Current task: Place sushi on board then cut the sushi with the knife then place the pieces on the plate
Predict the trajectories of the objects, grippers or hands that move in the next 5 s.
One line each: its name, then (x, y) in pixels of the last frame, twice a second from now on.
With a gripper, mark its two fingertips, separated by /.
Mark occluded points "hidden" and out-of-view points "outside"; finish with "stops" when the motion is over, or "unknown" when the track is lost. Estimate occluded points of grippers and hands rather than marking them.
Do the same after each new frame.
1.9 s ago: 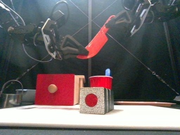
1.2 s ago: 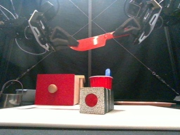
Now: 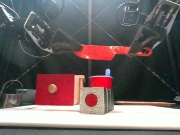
red plastic knife: (107, 52) (115, 66) (118, 70) (122, 75) (123, 79) (123, 83) (122, 93) (120, 96) (119, 83) (117, 70) (118, 75)
left gripper: (82, 48)/(82, 46) (84, 60)/(83, 57) (87, 67)/(86, 64) (90, 74)/(89, 71) (91, 79)/(90, 76) (90, 84)/(90, 81) (87, 94)/(87, 90) (86, 96)/(86, 92) (89, 84)/(88, 81) (86, 70)/(86, 67) (85, 74)/(85, 71)
right gripper: (131, 54)/(129, 53) (144, 72)/(141, 71) (150, 75)/(147, 74) (155, 78)/(152, 77) (158, 81)/(154, 81) (158, 85)/(154, 84) (156, 97)/(153, 96) (153, 100)/(150, 99) (149, 85)/(147, 85) (149, 73)/(147, 73) (153, 78)/(150, 78)

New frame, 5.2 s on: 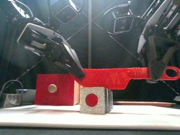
red plastic knife: (119, 77) (119, 77) (119, 78) (119, 80) (121, 90) (119, 91) (118, 85) (116, 72) (117, 74) (117, 76) (117, 82)
left gripper: (84, 77)/(84, 74) (84, 76)/(84, 73) (83, 77)/(84, 74) (83, 80)/(84, 76) (84, 89)/(84, 85) (83, 91)/(83, 87) (81, 85)/(82, 81) (80, 70)/(81, 66) (78, 73)/(79, 70) (76, 76)/(77, 72) (76, 81)/(77, 78)
right gripper: (155, 81)/(152, 80) (156, 81)/(153, 80) (157, 82)/(153, 81) (158, 84)/(154, 84) (159, 95)/(156, 95) (158, 97)/(154, 96) (155, 91)/(152, 90) (153, 77)/(150, 77) (156, 78)/(152, 78) (158, 80)/(154, 80) (159, 86)/(156, 86)

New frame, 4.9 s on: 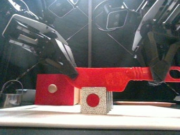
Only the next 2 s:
red plastic knife: (117, 78) (118, 95) (119, 97) (116, 68) (116, 53)
left gripper: (76, 78)/(77, 74) (74, 96)/(75, 92) (73, 98)/(74, 93) (78, 64)/(79, 61) (84, 40)/(86, 37)
right gripper: (159, 83)/(155, 82) (162, 100)/(158, 99) (167, 105)/(163, 103) (155, 76)/(152, 76) (152, 65)/(149, 64)

